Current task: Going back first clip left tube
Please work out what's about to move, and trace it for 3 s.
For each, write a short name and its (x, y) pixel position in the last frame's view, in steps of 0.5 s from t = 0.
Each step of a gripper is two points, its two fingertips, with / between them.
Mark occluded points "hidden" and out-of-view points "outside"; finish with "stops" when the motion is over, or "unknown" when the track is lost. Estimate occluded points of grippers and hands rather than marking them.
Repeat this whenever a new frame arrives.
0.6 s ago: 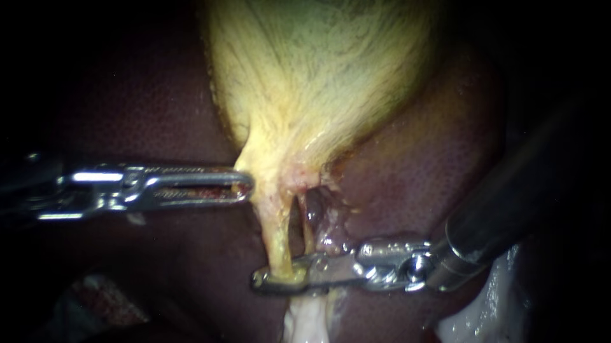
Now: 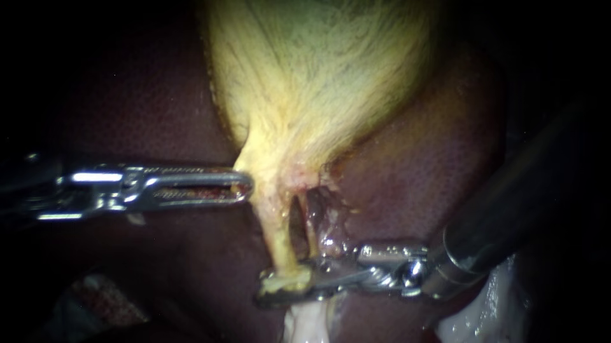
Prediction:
pale yellow duct: (279, 236) (283, 236) (282, 235) (283, 233) (287, 231) (293, 230) (299, 231)
pale plastic surgical clip: (285, 282) (293, 276) (293, 269) (293, 264) stops
left gripper: (253, 188)/(248, 176) (253, 188)/(248, 176) (252, 187)/(247, 176) (254, 187)/(249, 176) (261, 187)/(257, 177) (276, 185)/(271, 175) (296, 178)/(291, 170)
right gripper: (262, 276)/(256, 300) (274, 267)/(264, 304) (311, 250)/(301, 296) (348, 230)/(340, 283) (377, 210)/(372, 267) (395, 199)/(390, 258) (393, 199)/(389, 258)

